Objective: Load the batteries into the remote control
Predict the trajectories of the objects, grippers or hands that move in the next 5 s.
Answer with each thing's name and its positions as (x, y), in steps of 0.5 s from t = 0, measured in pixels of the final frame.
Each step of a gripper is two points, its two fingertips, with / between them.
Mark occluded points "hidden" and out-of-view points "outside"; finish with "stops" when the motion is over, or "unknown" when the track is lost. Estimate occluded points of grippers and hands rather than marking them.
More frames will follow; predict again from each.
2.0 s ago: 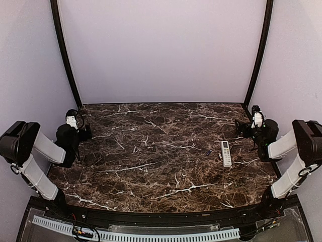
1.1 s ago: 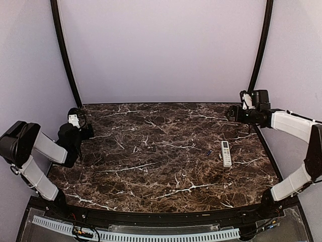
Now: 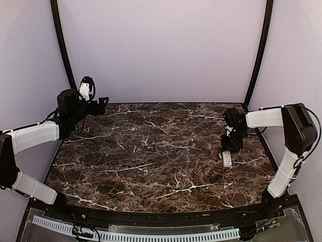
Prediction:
white remote control: (226, 154) (227, 141) (193, 124) (168, 145) (166, 145) (165, 131) (164, 117) (164, 103) (163, 105) (161, 109) (158, 114)
white battery cover: hidden hidden hidden hidden hidden hidden hidden (174, 94) (174, 96) (171, 101) (168, 105)
robot's left gripper: (92, 96)/(108, 99) (91, 92)/(107, 97) (134, 100)/(139, 121) (156, 124)/(153, 142) (157, 130)/(154, 142) (156, 136)/(155, 140) (155, 122)/(156, 127) (157, 118)/(157, 120) (157, 121)/(158, 123) (157, 119)/(158, 125) (149, 102)/(159, 126)
robot's right gripper: (223, 150)/(230, 151) (223, 138)/(228, 138) (187, 121)/(191, 120) (163, 144)/(165, 142) (160, 144)/(161, 142) (160, 145)/(162, 143) (172, 113)/(178, 100) (175, 110)/(179, 98) (171, 106)/(172, 101) (171, 105)/(171, 103) (166, 112)/(167, 111)

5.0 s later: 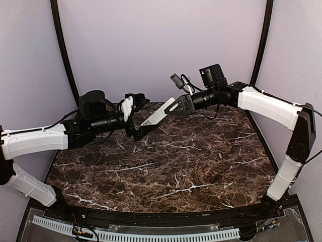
white remote control: (158, 114) (159, 113) (160, 113) (159, 116) (159, 119) (158, 122) (158, 122) (158, 122) (158, 123) (158, 125) (158, 127)
white battery cover: (168, 105) (168, 106) (169, 107) (169, 110) (169, 114) (167, 117) (167, 117) (167, 117) (167, 118) (167, 121) (167, 123)
robot's left gripper: (149, 101)/(158, 125) (149, 109)/(155, 123) (150, 112)/(154, 120) (150, 118)/(154, 126) (150, 120)/(153, 129) (148, 123)/(151, 131) (148, 123)/(151, 131) (148, 123)/(152, 132) (148, 123)/(152, 132) (148, 125)/(151, 134) (148, 127)/(151, 135)
robot's right gripper: (166, 112)/(166, 111) (163, 109)/(164, 109) (163, 110)/(164, 111) (161, 114)/(166, 114) (161, 118)/(163, 118) (169, 119)/(171, 119) (173, 116)/(176, 116) (174, 115)/(175, 115) (173, 117)/(174, 117) (172, 118)/(173, 118) (170, 122)/(170, 122)

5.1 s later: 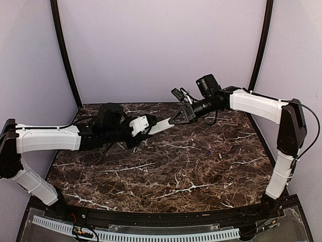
white remote control: (158, 127) (154, 128) (145, 130) (139, 127) (138, 127) (137, 126) (137, 127) (141, 135) (150, 156) (150, 163) (147, 163)
white battery cover: (167, 123) (171, 123) (180, 122) (183, 138) (184, 137) hidden hidden (187, 148) stops
robot's left gripper: (149, 127)/(152, 136) (147, 128)/(150, 136) (136, 129)/(140, 136) (131, 127)/(135, 134) (129, 127)/(134, 134) (128, 127)/(132, 134) (127, 127)/(132, 133) (134, 135)/(137, 142) (143, 156)/(144, 164) (143, 161)/(144, 169) (140, 161)/(140, 169)
robot's right gripper: (169, 123)/(170, 123) (171, 119)/(171, 119) (183, 121)/(183, 121) (186, 137)/(186, 137) (187, 135)/(187, 135) (184, 147)/(185, 146) (181, 153)/(184, 150) (180, 133)/(186, 131) (200, 143)/(207, 143) (206, 148)/(214, 147) (206, 150)/(212, 150)

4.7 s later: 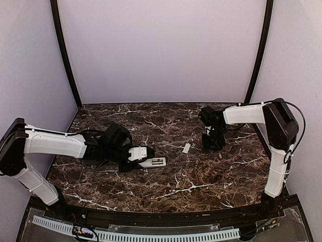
small blue battery: (209, 152) (209, 153) (209, 154) (207, 153) (199, 152) (192, 160) (190, 166) (192, 166) (192, 166) hidden hidden
robot's left gripper: (142, 160)/(142, 168) (140, 157)/(140, 166) (140, 156)/(140, 165) (140, 156)/(140, 165) (141, 157)/(141, 165) (139, 156)/(139, 165) (138, 156)/(138, 164) (138, 156)/(138, 164) (138, 155)/(138, 164) (138, 154)/(138, 162) (137, 150)/(137, 159)
robot's right gripper: (207, 150)/(214, 150) (208, 150)/(211, 150) (208, 150)/(209, 150) (206, 150)/(207, 150) (197, 145)/(198, 145) (186, 159)/(187, 159) (186, 162)/(187, 161) (187, 165)/(191, 163) (191, 166)/(192, 166) (189, 165)/(189, 165) (180, 144)/(180, 144)

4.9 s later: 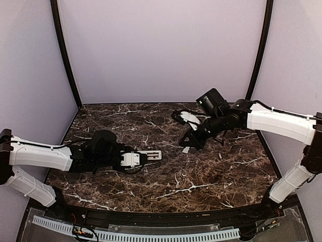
white remote control: (144, 156) (149, 166) (151, 172) stops
robot's left gripper: (137, 151)/(137, 160) (140, 158)/(140, 167) (146, 169)/(146, 178) (145, 168)/(145, 183) (131, 145)/(138, 155) (104, 150)/(114, 151) stops
robot's right gripper: (180, 144)/(181, 144) (180, 143)/(180, 142) (177, 152)/(177, 151) (178, 155)/(178, 155) (170, 157)/(170, 157) (163, 169)/(163, 168) (165, 169)/(165, 168) (163, 168)/(163, 168) (163, 169)/(162, 167) stops

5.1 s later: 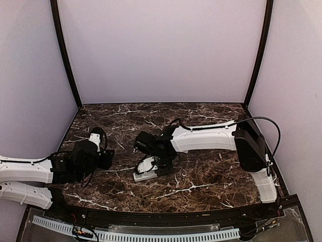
robot's left gripper: (103, 149)/(114, 151) (104, 150)/(116, 152) (108, 158)/(116, 160) (117, 176)/(124, 179) (122, 177)/(129, 180) (125, 176)/(131, 179) (126, 175)/(132, 179) (127, 175)/(132, 179) (128, 175)/(133, 179) (128, 175)/(133, 179) (127, 172)/(133, 176)
robot's right gripper: (161, 171)/(160, 167) (157, 170)/(156, 166) (166, 136)/(168, 134) (169, 160)/(170, 160) (167, 163)/(169, 162) (166, 165)/(168, 165) (166, 167)/(167, 167) (165, 168)/(166, 168) (164, 170)/(164, 170) (165, 170)/(166, 170) (163, 162)/(165, 159)

